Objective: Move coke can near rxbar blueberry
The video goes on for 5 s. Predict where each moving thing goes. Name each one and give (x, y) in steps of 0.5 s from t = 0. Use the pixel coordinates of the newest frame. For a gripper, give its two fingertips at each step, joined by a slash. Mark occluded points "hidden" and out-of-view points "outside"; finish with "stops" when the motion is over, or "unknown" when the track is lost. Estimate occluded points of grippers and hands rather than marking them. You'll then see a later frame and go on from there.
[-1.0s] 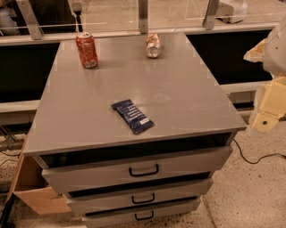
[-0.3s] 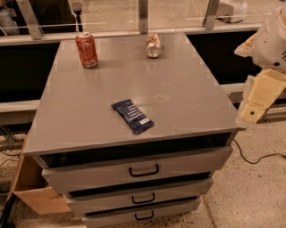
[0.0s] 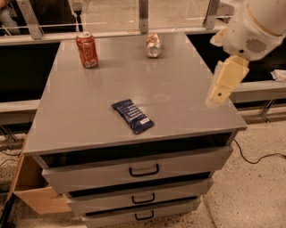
red coke can: (88, 50) (88, 50) (88, 50) (88, 50) (88, 50) (88, 50) (88, 50) (88, 49) (88, 48) (93, 48) (105, 48)
robot gripper: (210, 104)/(211, 41) (174, 85)/(182, 28) (156, 76)/(169, 21) (131, 69)/(149, 23) (105, 62)/(129, 25) (85, 59)/(106, 32) (76, 59)/(92, 36) (78, 55)/(88, 39) (79, 52)/(84, 42) (84, 51)/(89, 42) (97, 52)/(102, 41)

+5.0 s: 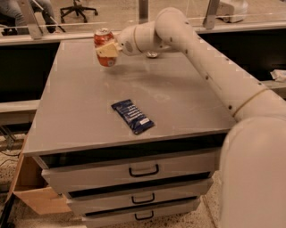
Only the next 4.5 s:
red coke can: (105, 48) (124, 52) (140, 57) (138, 63) (137, 68) (135, 73) (134, 75) (133, 78) stops
robot gripper: (97, 52)/(102, 41) (116, 56)/(122, 45) (131, 61)/(136, 50) (130, 67)/(135, 55) (129, 72)/(134, 60) (128, 79)/(134, 64) (127, 88)/(135, 65) (127, 98)/(137, 67) (131, 101)/(146, 66) (150, 95)/(168, 58)

